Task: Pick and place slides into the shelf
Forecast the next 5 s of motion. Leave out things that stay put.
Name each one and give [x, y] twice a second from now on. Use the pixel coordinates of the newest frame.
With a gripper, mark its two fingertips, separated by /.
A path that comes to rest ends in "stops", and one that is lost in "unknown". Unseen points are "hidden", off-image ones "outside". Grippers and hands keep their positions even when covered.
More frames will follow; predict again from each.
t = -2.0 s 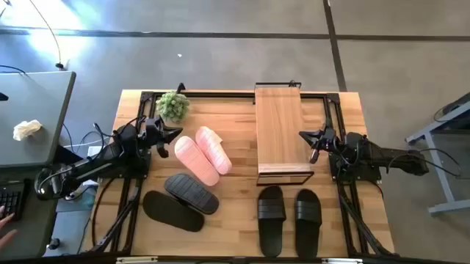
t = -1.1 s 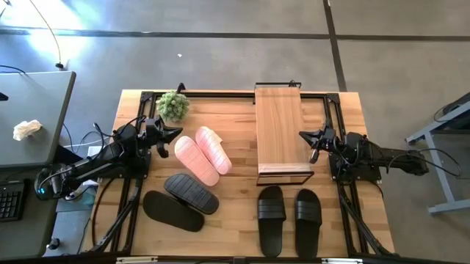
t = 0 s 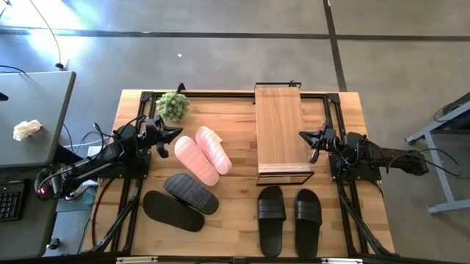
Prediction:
robot's left gripper: [183, 130]/[183, 130] [183, 130]/[183, 130] [183, 128]/[183, 128] [163, 112]/[163, 112] [107, 106]/[107, 106] [172, 113]/[172, 113] [210, 134]/[210, 134] [219, 158]/[219, 158] [226, 157]/[225, 162] stops
robot's right gripper: [299, 133]/[299, 133] [300, 130]/[300, 130] [300, 131]/[300, 131] [309, 123]/[309, 123] [309, 125]/[309, 125] [309, 125]/[309, 125] [309, 125]/[309, 125] [308, 127]/[308, 127] [306, 132]/[306, 132] stops

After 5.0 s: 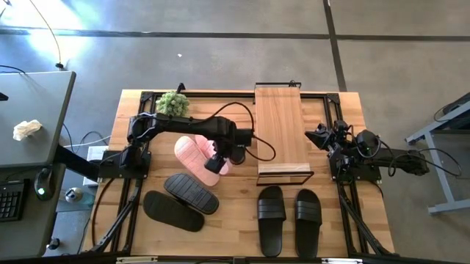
pink slide sandal: [214, 150] [211, 147] [209, 145] [206, 143] [216, 143] [237, 153] [246, 172] [243, 201] [241, 205] [245, 205] [249, 203]
robot's left gripper: [226, 154]/[221, 162] [227, 156]/[222, 164] [225, 157]/[223, 161] [221, 152]/[220, 153] [240, 148]/[239, 150] [241, 152]/[241, 154] [240, 184]/[239, 187] [228, 209]/[227, 212] [228, 210]/[227, 213] [237, 208]/[236, 211] [238, 207]/[237, 209]
robot's right gripper: [305, 133]/[305, 133] [304, 134]/[304, 134] [304, 134]/[304, 134] [304, 134]/[304, 134] [310, 130]/[310, 130] [316, 134]/[314, 132] [308, 156]/[303, 155] [281, 161]/[277, 160] [272, 170]/[267, 173] [267, 175]/[260, 178] [260, 171]/[254, 174]

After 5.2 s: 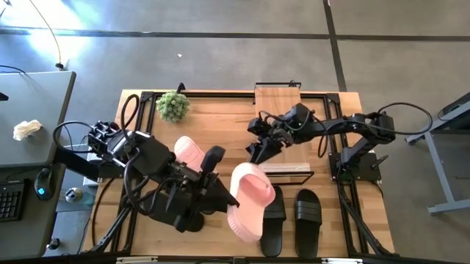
pink slide sandal: [250, 202] [251, 198] [251, 195] [251, 194] [250, 196] [244, 181] [241, 140] [254, 115] [278, 102] [278, 102] [275, 99]
robot's left gripper: [238, 207]/[237, 210] [240, 202]/[239, 205] [241, 199]/[240, 202] [244, 192]/[240, 202] [235, 176]/[230, 194] [208, 158]/[207, 173] [199, 132]/[206, 141] [201, 106]/[209, 112] [238, 105]/[243, 109] [230, 102]/[234, 104] [235, 104]/[238, 106]
robot's right gripper: [258, 164]/[251, 166] [261, 169]/[254, 172] [258, 169]/[252, 171] [255, 170]/[255, 171] [256, 170]/[255, 170] [257, 151]/[257, 151] [265, 118]/[265, 118] [292, 105]/[292, 104] [308, 101]/[308, 101] [309, 102]/[309, 102] [304, 98]/[304, 98]

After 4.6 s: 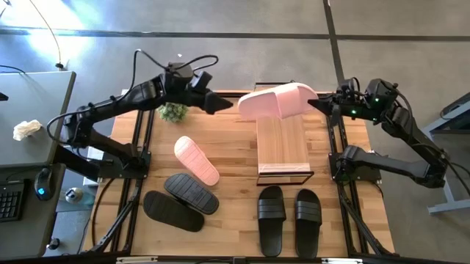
pink slide sandal: [278, 102] [275, 99] [271, 98] [269, 96] [254, 96] [231, 97] [222, 102] [235, 112] [250, 115] [259, 113] [265, 112]
robot's left gripper: [230, 102]/[233, 104] [236, 104]/[238, 106] [240, 102]/[241, 105] [241, 101]/[242, 103] [241, 100]/[241, 100] [223, 95]/[224, 95] [196, 106]/[198, 106] [217, 109]/[218, 108] [232, 111]/[233, 110] [238, 111]/[240, 110] [245, 114]/[246, 113]
robot's right gripper: [308, 101]/[308, 101] [304, 99]/[304, 98] [302, 97]/[302, 97] [299, 96]/[299, 96] [299, 96]/[299, 96] [304, 101]/[306, 98] [311, 112]/[312, 109] [311, 114]/[312, 112] [310, 113]/[312, 112] [310, 115]/[312, 114] [310, 118]/[313, 117]

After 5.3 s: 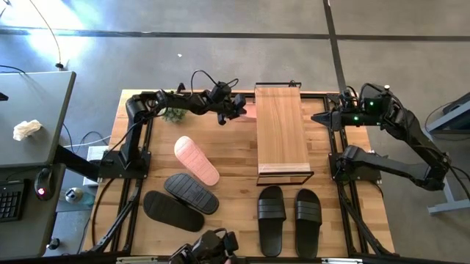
robot's left gripper: [245, 113]/[246, 112] [245, 111]/[249, 108] [245, 111]/[249, 108] [235, 109]/[240, 108] [236, 113]/[242, 114] [211, 129]/[216, 131] [182, 135]/[189, 138] [176, 142]/[182, 142] [178, 145]/[184, 144] [177, 144]/[183, 142] [175, 143]/[180, 142]
robot's right gripper: [310, 118]/[312, 117] [311, 120]/[314, 118] [312, 119]/[315, 118] [312, 120]/[315, 119] [312, 121]/[315, 119] [312, 127]/[313, 125] [312, 131]/[313, 128] [313, 133]/[314, 130] stops

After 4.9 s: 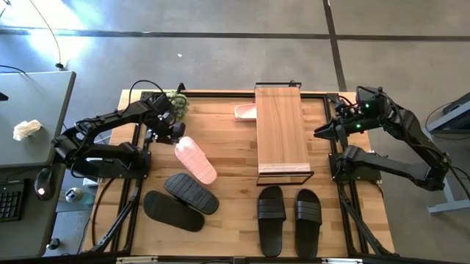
pink slide sandal: [196, 160] [196, 160] [201, 164] [205, 169] [209, 173] [209, 174] [210, 176] [212, 182] stops
robot's left gripper: [174, 144]/[179, 143] [176, 146]/[181, 145] [183, 151]/[188, 150] [194, 151]/[198, 151] [194, 147]/[197, 147] [197, 149]/[201, 149] [201, 150]/[204, 149] [201, 158]/[204, 158] [201, 159]/[204, 159] [199, 159]/[202, 160] [203, 162]/[205, 162]
robot's right gripper: [313, 135]/[314, 132] [313, 136]/[314, 133] [313, 135]/[313, 132] [313, 134]/[312, 130] [313, 136]/[312, 131] [314, 136]/[312, 132] [314, 136]/[312, 132] [313, 136]/[312, 132] [314, 141]/[308, 134] [291, 172]/[286, 164] [288, 179]/[284, 171]

